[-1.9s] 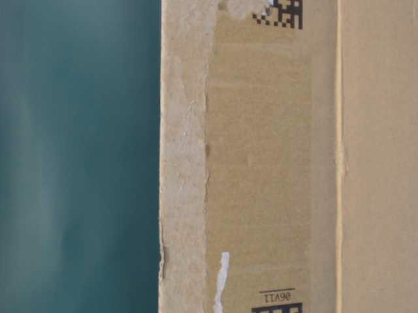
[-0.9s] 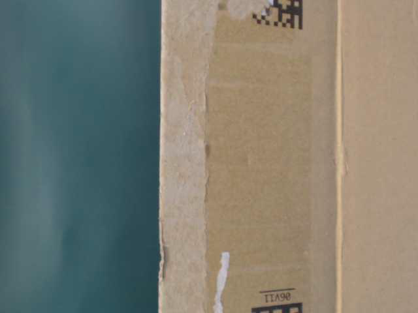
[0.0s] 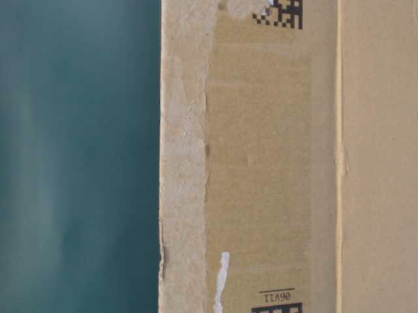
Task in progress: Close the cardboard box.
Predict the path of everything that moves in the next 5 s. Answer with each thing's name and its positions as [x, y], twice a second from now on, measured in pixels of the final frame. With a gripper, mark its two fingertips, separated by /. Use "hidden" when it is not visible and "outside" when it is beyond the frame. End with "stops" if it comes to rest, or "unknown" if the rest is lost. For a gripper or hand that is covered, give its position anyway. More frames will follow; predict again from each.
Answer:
cardboard box: [289, 156] [289, 156] [289, 156] [289, 156] [289, 156] [289, 156] [289, 156] [289, 156] [289, 156] [293, 157] [309, 158]
left gripper: outside outside [219, 287]/[216, 284] [224, 243]/[220, 241] [231, 173]/[228, 171] [251, 138]/[248, 137] [263, 134]/[260, 133] [266, 133]/[264, 132] [266, 134]/[264, 132] [267, 133]/[264, 132] [268, 131]/[264, 128]
right gripper: outside [238, 49]/[235, 52] [253, 73]/[249, 76] [261, 88]/[258, 91] [261, 88]/[258, 91] [261, 88]/[258, 91] [257, 86]/[254, 88] [219, 65]/[216, 68] outside outside outside

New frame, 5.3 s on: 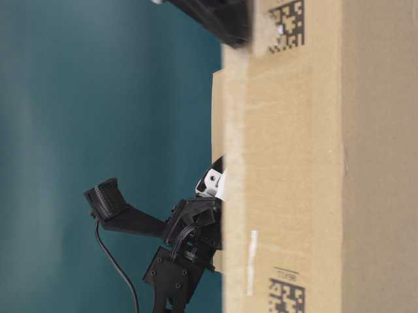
cardboard box: [317, 158] [323, 160] [315, 160] [315, 160] [315, 160] [312, 160] [308, 160] [320, 159] [340, 157] stops
left gripper: [268, 129]/[264, 127] [269, 128]/[264, 126] [249, 136]/[243, 132] [161, 152]/[157, 148] [198, 170]/[196, 167] [203, 168]/[200, 165] [207, 166]/[203, 163] [229, 173]/[226, 169] [264, 184]/[260, 178] [269, 185]/[263, 179] [269, 186]/[264, 181]
right gripper: [246, 44]/[236, 48] [293, 53]/[285, 57] [295, 53]/[287, 57] [295, 53]/[286, 58] [291, 55]/[283, 60] [290, 56]/[281, 61] [289, 57]/[280, 61] [287, 59]/[278, 62] [283, 62]/[274, 66] [278, 64]/[270, 68] [281, 59]/[272, 63]

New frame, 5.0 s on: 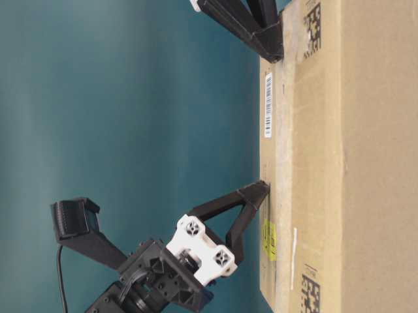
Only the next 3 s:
left gripper: [269, 186]/[264, 181] [252, 207]/[246, 201] [264, 235]/[256, 229] [276, 262]/[267, 257] [287, 289]/[277, 284] stops

